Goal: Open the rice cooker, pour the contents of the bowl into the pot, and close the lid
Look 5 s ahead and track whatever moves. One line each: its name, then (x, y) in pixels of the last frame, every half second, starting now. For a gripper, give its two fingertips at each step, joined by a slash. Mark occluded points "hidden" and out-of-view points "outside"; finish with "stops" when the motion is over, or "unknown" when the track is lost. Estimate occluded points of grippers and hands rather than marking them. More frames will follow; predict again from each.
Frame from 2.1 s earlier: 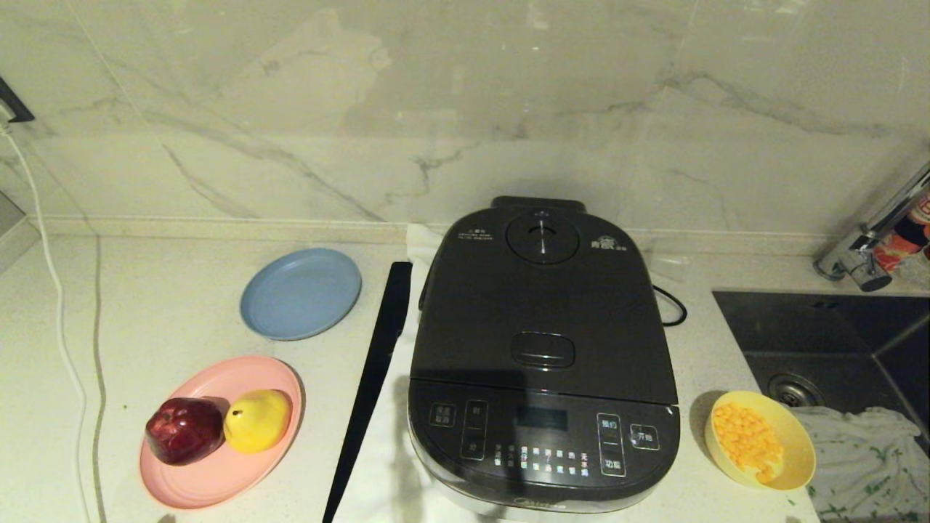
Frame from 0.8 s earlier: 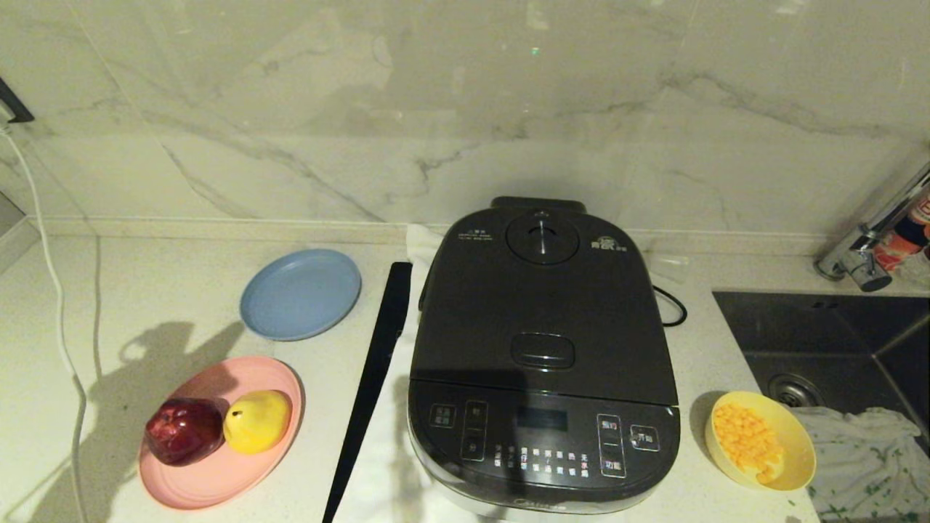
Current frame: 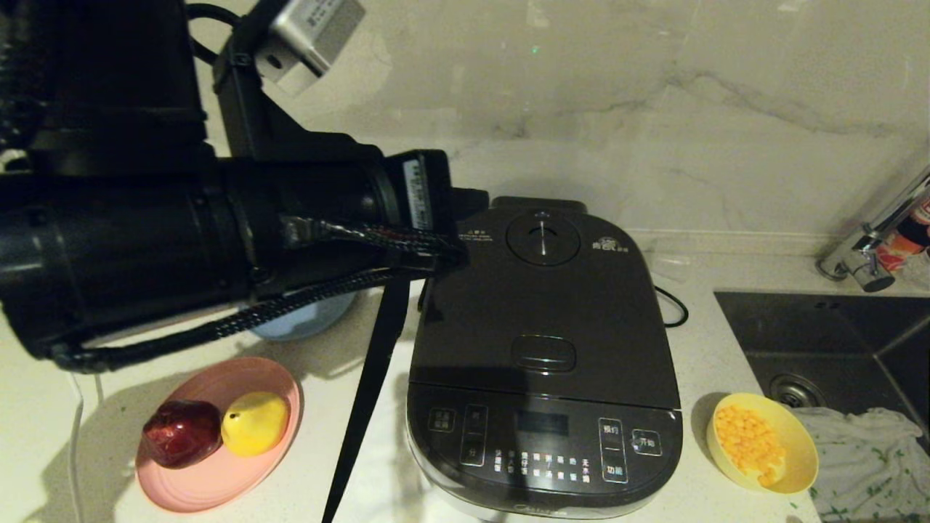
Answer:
black rice cooker lid: (543, 302) (543, 302) (543, 302) (543, 302) (543, 302) (543, 302) (543, 302) (562, 283) (574, 182) (578, 139) (578, 139)
robot's left gripper: (481, 196)/(482, 196) (529, 281)/(531, 282) (534, 307)/(535, 308) (530, 327)/(531, 327) (530, 338)/(531, 338) (524, 351)/(525, 352) (518, 348)/(519, 348) (500, 254)/(501, 254) (423, 94)/(424, 94) (305, 116)/(306, 116) (431, 274)/(432, 275)

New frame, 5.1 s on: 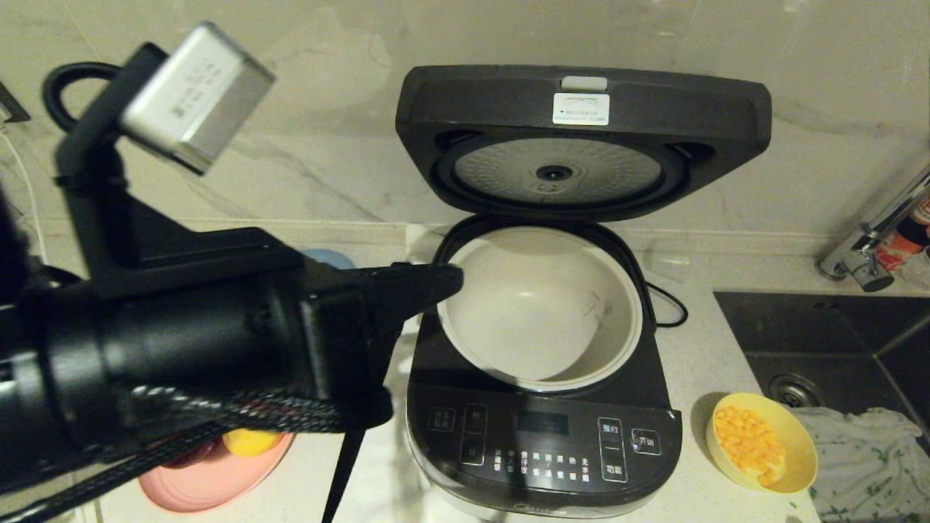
black rice cooker lid: (578, 139) (578, 138) (580, 137) (578, 111) (577, 96) stops
robot's left gripper: (454, 272)/(455, 272) (532, 196)/(534, 196) (562, 153)/(563, 153) (560, 125)/(561, 125) (560, 103)/(562, 103) (502, 126)/(503, 126) (245, 197)/(247, 197) outside outside outside outside

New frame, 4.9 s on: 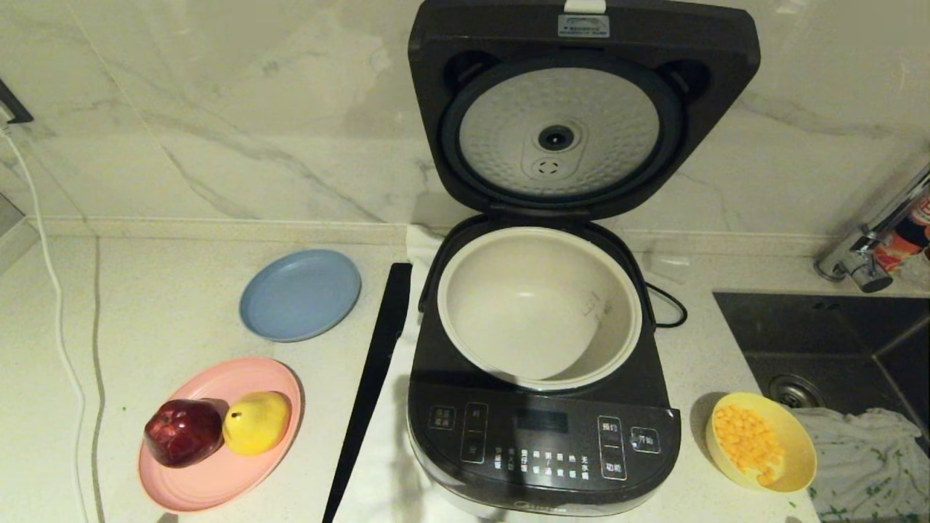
robot's right gripper: outside outside outside outside outside outside (907, 250)/(909, 250) (883, 239)/(885, 239) (863, 236)/(864, 237) (855, 237)/(857, 237) (864, 246)/(866, 246)

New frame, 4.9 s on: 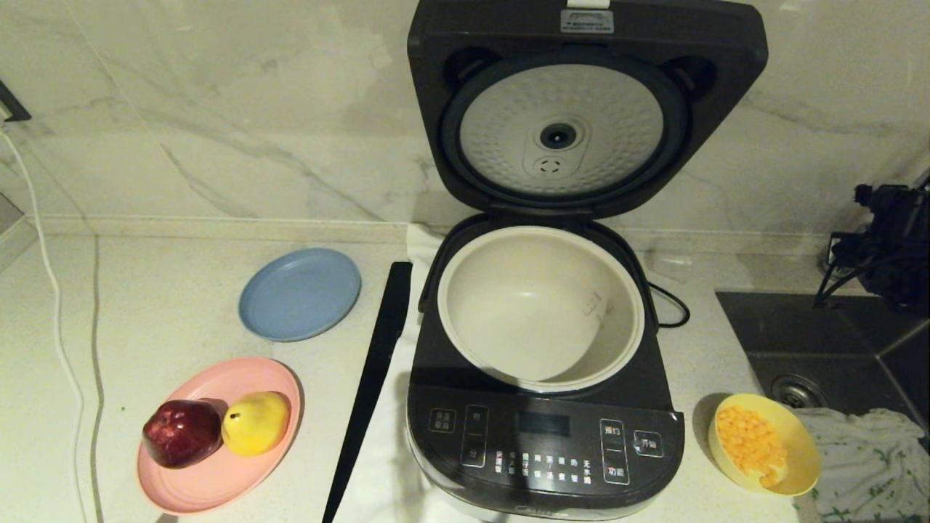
yellow bowl of corn: (761, 442) (761, 442) (761, 442) (761, 442) (761, 442) (761, 442) (761, 442) (761, 442) (761, 442) (768, 448) (786, 459)
robot's right gripper: (863, 242)/(864, 242) (868, 258)/(869, 258) (870, 248)/(871, 248) (849, 293)/(851, 294) (862, 427)/(864, 427) (840, 487)/(862, 492) (797, 491)/(859, 507) (772, 479)/(846, 501) (764, 467)/(841, 495) (781, 475)/(829, 495) (806, 489)/(808, 490)

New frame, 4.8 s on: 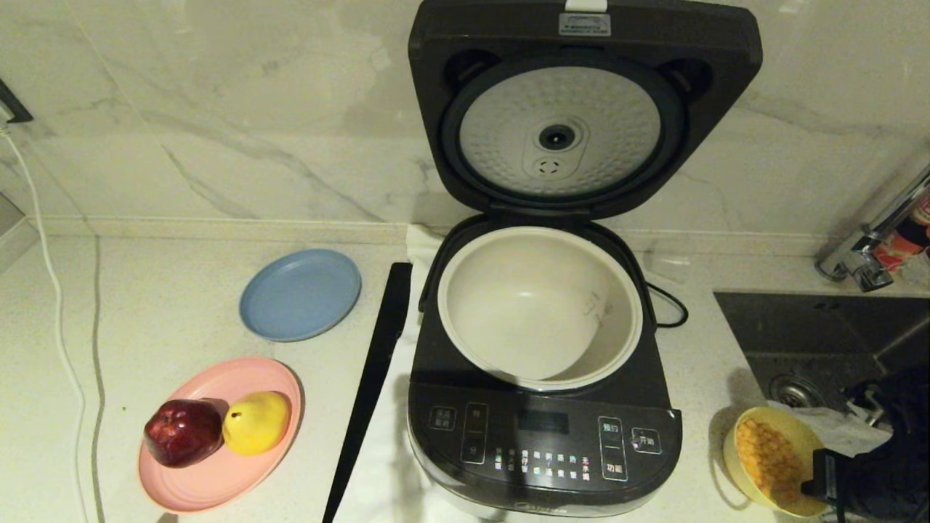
yellow bowl of corn: (779, 461) (798, 458) (855, 427) hidden hidden hidden hidden hidden hidden hidden (927, 386)
robot's right gripper: (801, 489)/(810, 492) (816, 487)/(818, 488) (875, 453)/(877, 454) outside outside outside outside outside outside outside outside

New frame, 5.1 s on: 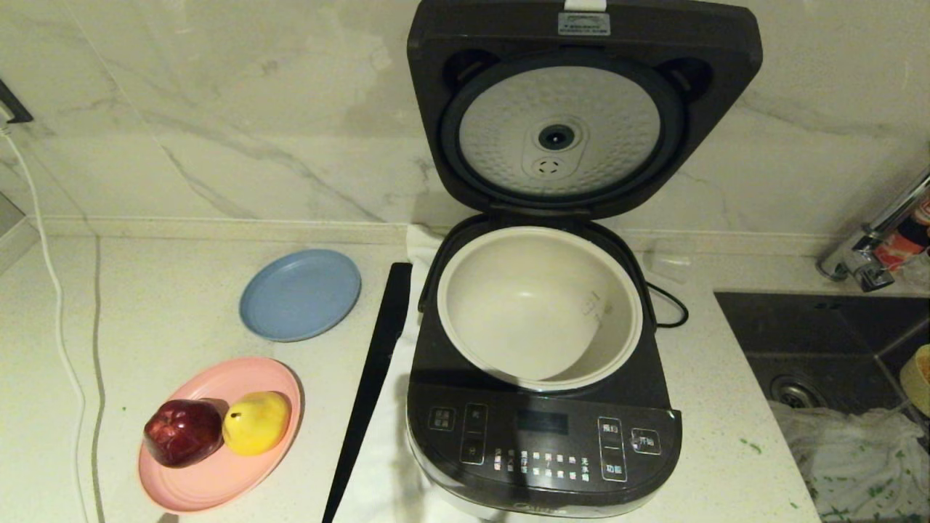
black rice cooker lid: (577, 103) (577, 103) (577, 103) (577, 103) (577, 103) (573, 103) (546, 102) (551, 101) stops
yellow bowl of corn: (927, 386) (892, 372) (857, 358) (821, 342) (763, 300) (683, 256) (597, 234) (602, 235) (611, 235) (620, 235) (591, 233)
robot's right gripper: outside (928, 386)/(929, 388) (881, 364)/(882, 365) (846, 364)/(848, 365) (787, 316)/(789, 317) (710, 273)/(712, 274) (621, 254)/(623, 255) (597, 257)/(598, 258) (640, 251)/(642, 252) (660, 251)/(661, 252) (619, 263)/(621, 264)

